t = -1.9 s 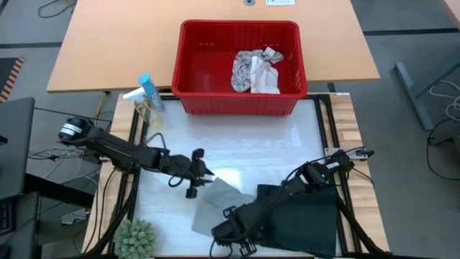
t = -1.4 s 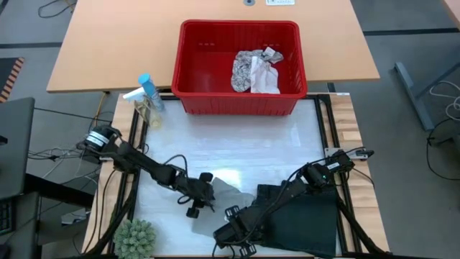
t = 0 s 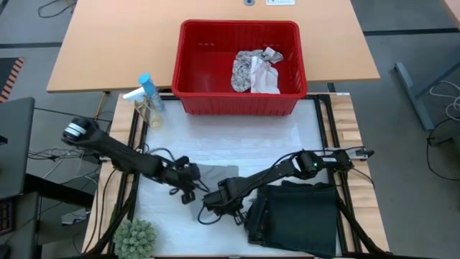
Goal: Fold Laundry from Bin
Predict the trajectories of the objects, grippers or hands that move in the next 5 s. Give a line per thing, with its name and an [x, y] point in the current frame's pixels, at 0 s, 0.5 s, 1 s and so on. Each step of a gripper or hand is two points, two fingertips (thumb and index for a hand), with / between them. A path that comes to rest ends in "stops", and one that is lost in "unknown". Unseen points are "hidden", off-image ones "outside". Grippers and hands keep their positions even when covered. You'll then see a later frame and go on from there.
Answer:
grey cloth with white tag: [214, 192] [211, 188] [208, 185] [208, 183] [209, 181] [213, 176] [216, 174] [217, 176] [218, 178] stops
human hand: outside outside outside outside outside outside outside outside outside [392, 19]/[387, 20] [416, 94]/[409, 94]
robot's left gripper: [198, 180]/[199, 185] [186, 204]/[184, 211] [191, 206]/[188, 217] [191, 204]/[189, 214] [188, 206]/[188, 207] [195, 187]/[195, 187] [198, 171]/[198, 171] [196, 172]/[196, 172] [197, 178]/[197, 178] [199, 177]/[199, 177] [198, 183]/[198, 183]
robot's right gripper: [233, 207]/[232, 204] [230, 204]/[229, 202] [226, 200]/[225, 198] [224, 199]/[223, 197] [224, 199]/[224, 197] [219, 187]/[219, 186] [229, 184]/[229, 183] [237, 186]/[237, 185] [240, 187]/[240, 186] [244, 196]/[247, 191] [237, 203]/[241, 194]

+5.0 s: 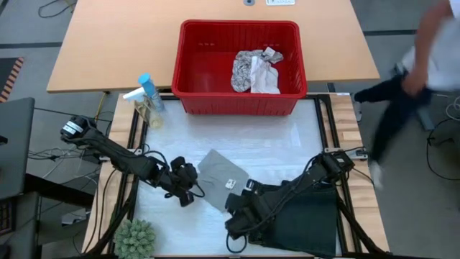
robot's left gripper: [198, 183]/[198, 183] [194, 183]/[194, 183] [196, 184]/[196, 184] [202, 181]/[202, 181] [209, 160]/[209, 160] [214, 160]/[214, 160] [216, 152]/[216, 152] [220, 154]/[221, 158] [205, 157]/[209, 162] [205, 164]/[206, 165] [203, 166]/[203, 166]
robot's right gripper: [237, 203]/[241, 194] [234, 187]/[234, 186] [233, 179]/[233, 179] [233, 176]/[234, 176] [234, 178]/[234, 178] [234, 181]/[234, 181] [235, 183]/[235, 183] [235, 184]/[235, 184] [235, 184]/[235, 184] [234, 184]/[234, 184] [230, 179]/[230, 178]

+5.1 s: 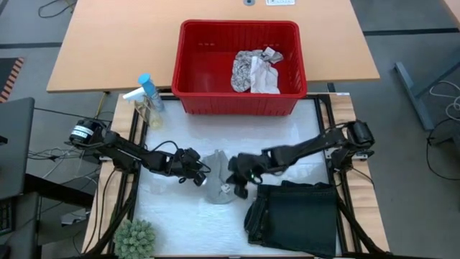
robot's left gripper: [203, 165]/[203, 165] [204, 164]/[204, 164] [204, 164]/[204, 164] [204, 164]/[204, 164] [204, 164]/[204, 164] [203, 164]/[203, 164] [202, 163]/[202, 163] [206, 177]/[206, 177] [211, 176]/[211, 176] [209, 179]/[209, 179] [206, 180]/[206, 180]
robot's right gripper: [226, 186]/[226, 184] [208, 210]/[208, 199] [204, 201]/[207, 190] [204, 200]/[208, 190] [207, 200]/[209, 193] [210, 196]/[211, 195] [222, 193]/[222, 193] [224, 193]/[224, 193] [224, 194]/[224, 194] [236, 189]/[236, 189] [246, 179]/[246, 179]

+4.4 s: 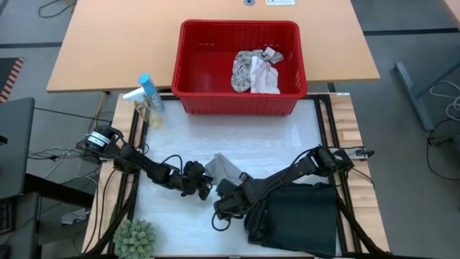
robot's left gripper: [210, 179]/[210, 179] [207, 179]/[207, 179] [206, 180]/[206, 180] [206, 180]/[206, 180] [206, 179]/[206, 179] [205, 177]/[205, 177] [205, 173]/[205, 173] [209, 172]/[209, 172] [211, 165]/[211, 165] [202, 169]/[202, 169] [202, 171]/[202, 171]
robot's right gripper: [229, 193]/[230, 192] [244, 182]/[244, 182] [251, 175]/[251, 175] [254, 180]/[255, 178] [254, 180]/[255, 177] [234, 196]/[236, 187] [221, 197]/[222, 189] [226, 192]/[227, 184] [227, 198]/[226, 190] [229, 192]/[230, 183] [236, 186]/[242, 180]

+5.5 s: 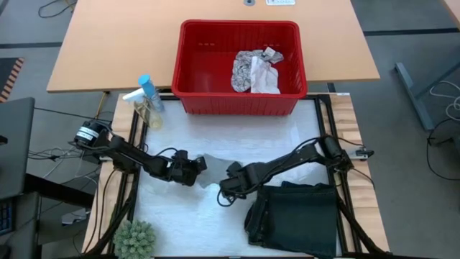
grey cloth with white tag: [216, 170] [214, 169] [213, 166] [212, 164] stops
robot's left gripper: [202, 167]/[202, 167] [201, 167]/[201, 167] [202, 166]/[202, 166] [202, 147]/[202, 147] [189, 153]/[189, 153] [193, 154]/[195, 157] [195, 156]/[199, 159] [195, 156]/[199, 160] [194, 155]/[197, 159] [194, 157]/[198, 160] [195, 163]/[195, 163]
robot's right gripper: [237, 186]/[242, 182] [235, 172]/[236, 171] [231, 153]/[232, 152] [221, 174]/[221, 170] [216, 146]/[218, 138] [219, 138]/[220, 135] [219, 144]/[219, 142] stops

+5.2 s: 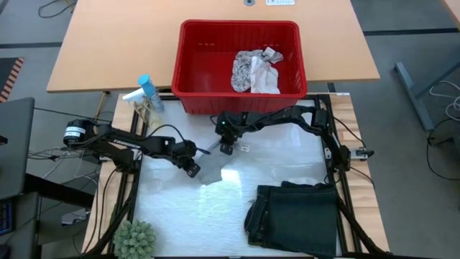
robot's left gripper: [194, 167]/[194, 167] [191, 167]/[191, 167] [190, 162]/[191, 163] [191, 153]/[193, 154] [206, 169]/[206, 170] [204, 175]/[204, 175] [204, 178]/[204, 178] [199, 185]/[199, 185] stops
robot's right gripper: [221, 142]/[221, 141] [221, 141]/[221, 141] [221, 141]/[221, 141] [221, 141]/[221, 141] [220, 141]/[221, 141] [223, 136]/[224, 135] [227, 147]/[226, 138] [225, 158]/[222, 149] [223, 160]/[219, 151] [225, 162]/[222, 153] [226, 165]/[224, 157]

